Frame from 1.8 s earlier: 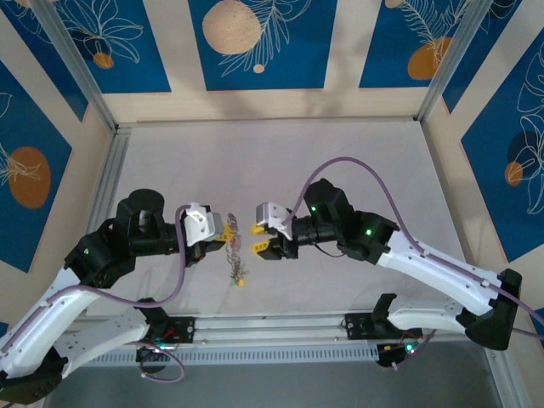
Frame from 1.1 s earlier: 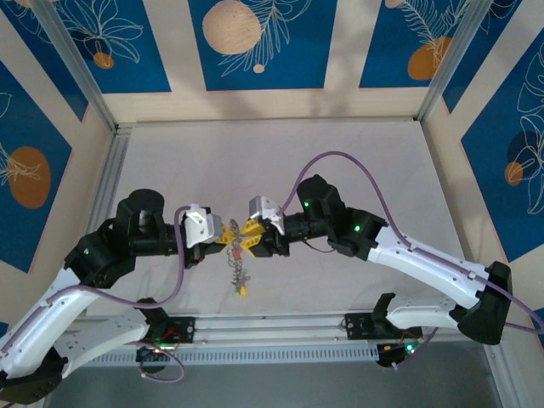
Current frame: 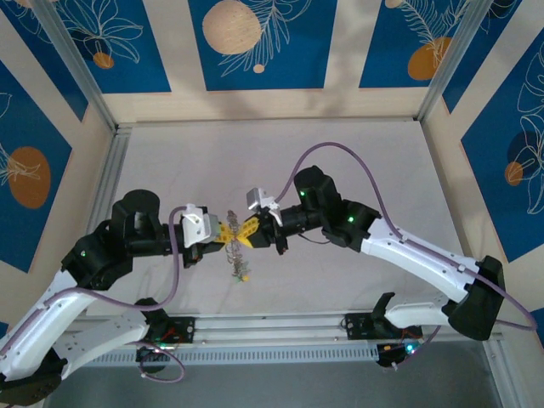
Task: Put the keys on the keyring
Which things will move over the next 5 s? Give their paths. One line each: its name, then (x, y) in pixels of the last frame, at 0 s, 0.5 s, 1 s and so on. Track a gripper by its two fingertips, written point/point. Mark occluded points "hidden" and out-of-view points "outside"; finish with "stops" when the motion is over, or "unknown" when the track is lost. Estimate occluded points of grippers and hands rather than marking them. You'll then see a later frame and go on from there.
large metal keyring with tagged keys: (235, 243) (238, 245) (242, 247) (245, 249) (247, 251) (246, 254) (243, 252) (241, 249) stops
key with red tag: (237, 244) (241, 245) (244, 246) (248, 248) (250, 250) (249, 253) (252, 251) (255, 248) (256, 247) (253, 251) (252, 252)
robot's left gripper: (233, 236)/(233, 236) (232, 235)/(232, 235) (233, 237)/(233, 237) (243, 237)/(243, 237) (246, 236)/(246, 236) (247, 237)/(247, 237) (236, 216)/(239, 229) (233, 220)/(237, 235) (236, 223)/(239, 236) (237, 235)/(237, 235) (242, 238)/(242, 238)
robot's right gripper: (238, 237)/(238, 237) (234, 236)/(234, 234) (257, 243)/(256, 227) (250, 244)/(249, 234) (250, 244)/(248, 238) (249, 242)/(248, 240) (248, 231)/(248, 231) (242, 229)/(242, 229) (240, 232)/(240, 232) (239, 234)/(239, 233) (243, 240)/(242, 234)

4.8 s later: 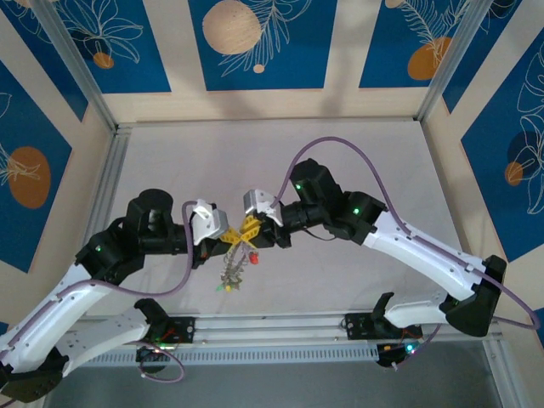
large metal keyring with tagged keys: (237, 252) (241, 252) (246, 252) (250, 252) (249, 250) (250, 248) (254, 252) (255, 252) (252, 249) (253, 246) (243, 227)
key with red tag: (252, 253) (252, 251) (253, 248) (253, 246) (253, 246) (256, 244) (257, 244) (259, 244) (264, 242) (265, 248) (245, 228)
robot's left gripper: (239, 239)/(239, 239) (246, 238)/(246, 238) (248, 238)/(248, 238) (248, 237)/(248, 237) (249, 236)/(249, 236) (251, 235)/(251, 235) (250, 236)/(250, 236) (250, 236)/(250, 236) (248, 234)/(248, 234) (251, 229)/(251, 229) (244, 219)/(244, 219)
robot's right gripper: (241, 240)/(241, 233) (246, 240)/(246, 231) (254, 255)/(251, 238) (254, 245)/(253, 239) (254, 244)/(254, 244) (256, 249)/(255, 242) (257, 250)/(254, 236) (254, 244)/(253, 242) (261, 237)/(261, 236) (260, 234)/(260, 233) (254, 221)/(254, 219)

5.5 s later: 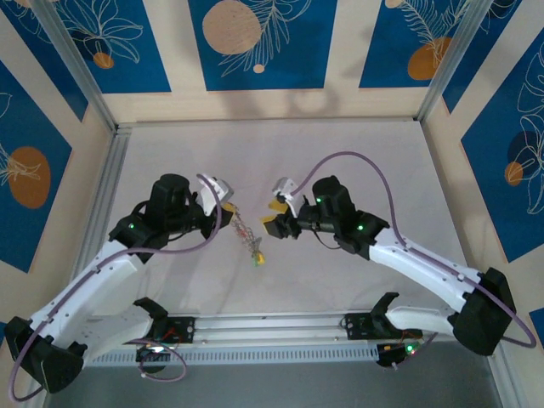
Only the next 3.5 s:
large metal keyring with tagged keys: (241, 228) (226, 218) (249, 215) (253, 211) stops
key with red tag: (242, 233) (202, 229) (224, 238) (227, 226) (229, 221) stops
robot's left gripper: (234, 210)/(234, 210) (227, 202)/(227, 202) (253, 192)/(253, 192) (271, 188)/(271, 188) (245, 178)/(268, 192) (171, 207)/(202, 208) (156, 196)/(187, 196) (154, 194)/(184, 194)
robot's right gripper: (262, 220)/(269, 207) (298, 204)/(313, 192) (307, 201)/(322, 191) (309, 200)/(325, 190) (315, 198)/(343, 187) (334, 201)/(363, 199) (332, 197)/(360, 193) (345, 190)/(373, 190)

